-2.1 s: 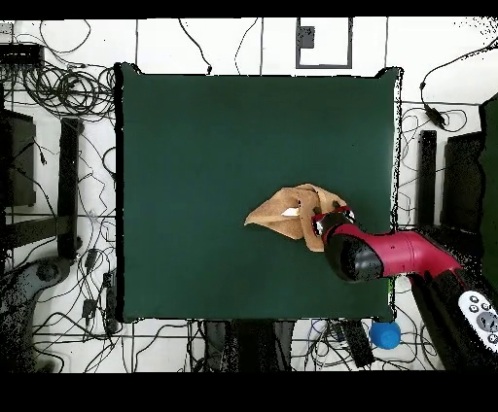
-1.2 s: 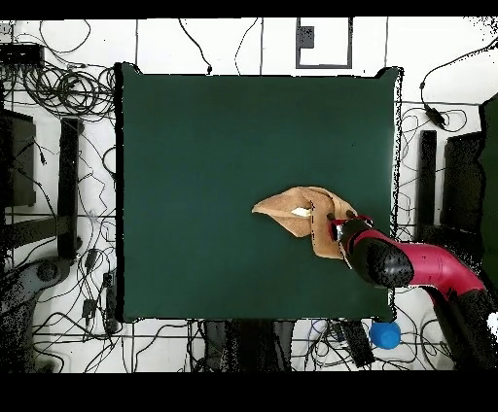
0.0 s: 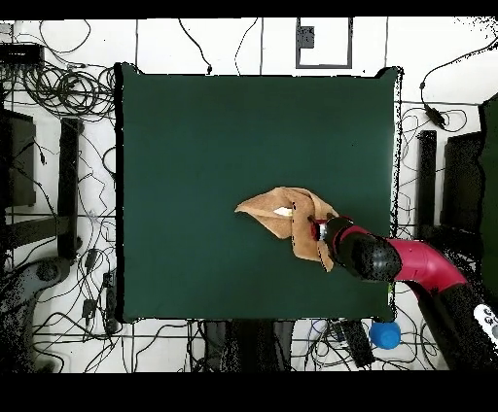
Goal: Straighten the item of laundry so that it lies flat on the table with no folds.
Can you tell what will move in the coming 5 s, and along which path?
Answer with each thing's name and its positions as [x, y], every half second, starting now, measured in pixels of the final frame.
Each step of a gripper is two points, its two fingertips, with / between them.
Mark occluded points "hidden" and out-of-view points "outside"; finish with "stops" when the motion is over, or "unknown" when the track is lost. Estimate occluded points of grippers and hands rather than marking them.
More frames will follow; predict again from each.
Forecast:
tan cloth with white tag: [294, 222] [280, 223] [266, 224] [256, 225] [244, 228] [242, 229] [242, 232] [245, 236] [251, 243] [258, 250] [268, 259]
red and black robot gripper: [310, 218]/[329, 215] [297, 220]/[316, 218] [283, 222]/[302, 220] [273, 224]/[292, 222] [262, 229]/[280, 226] [266, 232]/[278, 230] [269, 237]/[276, 236] [271, 244]/[278, 242] [275, 253]/[282, 252] [279, 263]/[286, 261] [288, 270]/[294, 268]

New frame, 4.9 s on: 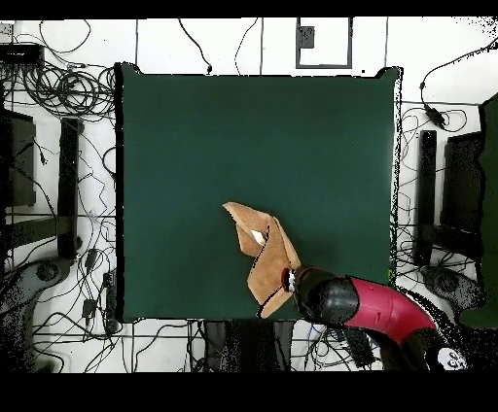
tan cloth with white tag: [267, 258] [280, 263] [289, 257] [295, 251] [296, 257] [303, 279] [312, 289] [318, 301] [311, 311] [303, 321] [288, 336]
red and black robot gripper: [287, 270]/[293, 267] [299, 272]/[304, 269] [309, 259]/[313, 256] [316, 251]/[319, 248] [312, 257]/[316, 253] [314, 272]/[318, 268] [324, 283]/[328, 279] [331, 295]/[335, 291] [325, 305]/[329, 300] [316, 314]/[320, 309] [299, 332]/[303, 327]

